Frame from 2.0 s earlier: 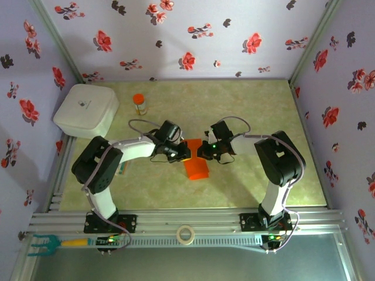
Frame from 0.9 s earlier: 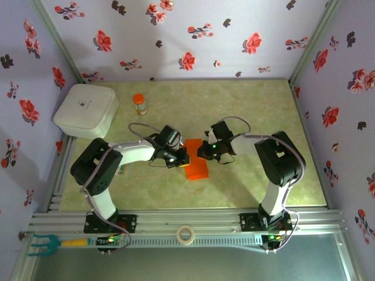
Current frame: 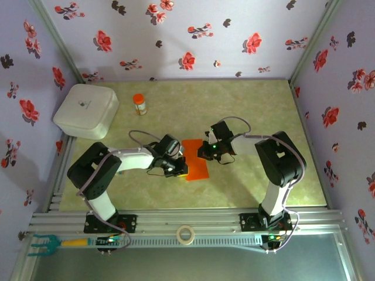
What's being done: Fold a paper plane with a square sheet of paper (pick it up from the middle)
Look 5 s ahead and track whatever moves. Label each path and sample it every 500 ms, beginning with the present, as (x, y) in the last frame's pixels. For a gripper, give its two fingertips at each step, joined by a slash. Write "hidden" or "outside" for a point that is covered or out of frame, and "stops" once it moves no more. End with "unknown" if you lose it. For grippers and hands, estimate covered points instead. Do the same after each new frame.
robot's left gripper: (188, 174)/(188, 174) (194, 171)/(194, 171) (193, 178)/(193, 178) (192, 182)/(192, 182) (194, 164)/(194, 164) (192, 169)/(192, 169) (190, 176)/(190, 176) (188, 177)/(188, 177) (192, 153)/(192, 152) (190, 160)/(190, 160) (193, 159)/(193, 159)

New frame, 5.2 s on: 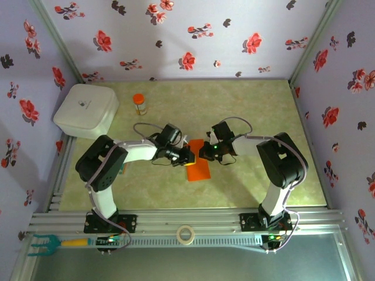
robot's left gripper: (195, 162)/(196, 162) (193, 167)/(193, 167) (193, 150)/(193, 150) (190, 147)/(190, 147) (190, 148)/(190, 148) (190, 148)/(190, 148) (190, 148)/(190, 148) (190, 148)/(190, 148) (190, 148)/(190, 148) (189, 145)/(193, 142) (186, 140)/(190, 139)
robot's right gripper: (200, 157)/(200, 157) (200, 157)/(201, 157) (201, 157)/(201, 157) (201, 157)/(201, 157) (206, 153)/(213, 156) (209, 169)/(215, 173) (206, 168)/(211, 172) (202, 163)/(207, 167) (202, 158)/(205, 161) (204, 161)/(204, 162) (203, 158)/(205, 159)

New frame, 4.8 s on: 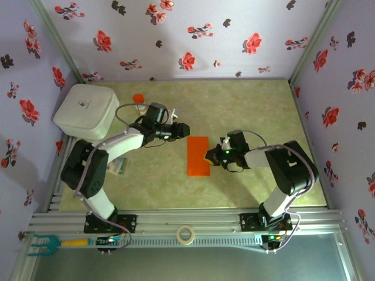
robot's left gripper: (187, 135)/(191, 133) (189, 147)/(193, 147) (200, 163)/(207, 170) (204, 168)/(210, 179) (203, 165)/(208, 174) (205, 168)/(206, 170) (205, 165)/(205, 165) (205, 163)/(205, 163) (204, 162)/(204, 162) (201, 163)/(203, 164) (201, 165)/(202, 165)
robot's right gripper: (204, 158)/(204, 158) (202, 157)/(205, 159) (202, 156)/(204, 158) (203, 156)/(205, 158) (203, 156)/(205, 158) (203, 157)/(205, 159) (210, 151)/(214, 155) (219, 154)/(220, 156) (208, 164)/(209, 164) (206, 160)/(206, 160) (206, 160)/(206, 160)

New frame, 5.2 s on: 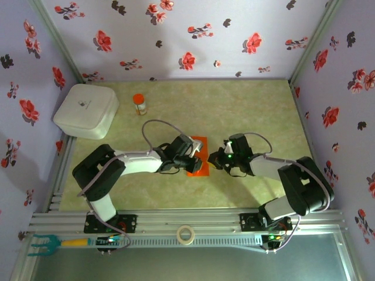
robot's right gripper: (207, 161)/(207, 161) (204, 168)/(204, 168) (202, 164)/(202, 165) (201, 164)/(202, 164) (204, 168)/(204, 168) (207, 168)/(207, 169) (209, 168)/(209, 168) stops

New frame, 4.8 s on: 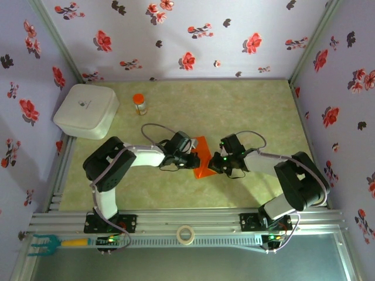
robot's right gripper: (209, 168)/(209, 168) (210, 168)/(210, 168) (210, 168)/(210, 168) (210, 168)/(210, 168) (210, 168)/(210, 168) (210, 168)/(210, 168) (209, 165)/(209, 165) (202, 158)/(202, 158) (201, 159)/(201, 159) (203, 160)/(203, 160) (207, 156)/(208, 157)

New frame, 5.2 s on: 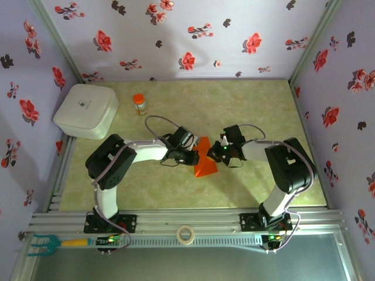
robot's left gripper: (197, 162)/(198, 162) (197, 162)/(198, 162) (197, 162)/(198, 162) (198, 162)/(198, 162) (195, 160)/(200, 161) (201, 161)/(201, 161) (206, 169)/(206, 169) (204, 171)/(204, 171) (204, 173)/(204, 173) (202, 178)/(202, 178) (203, 169)/(203, 169)

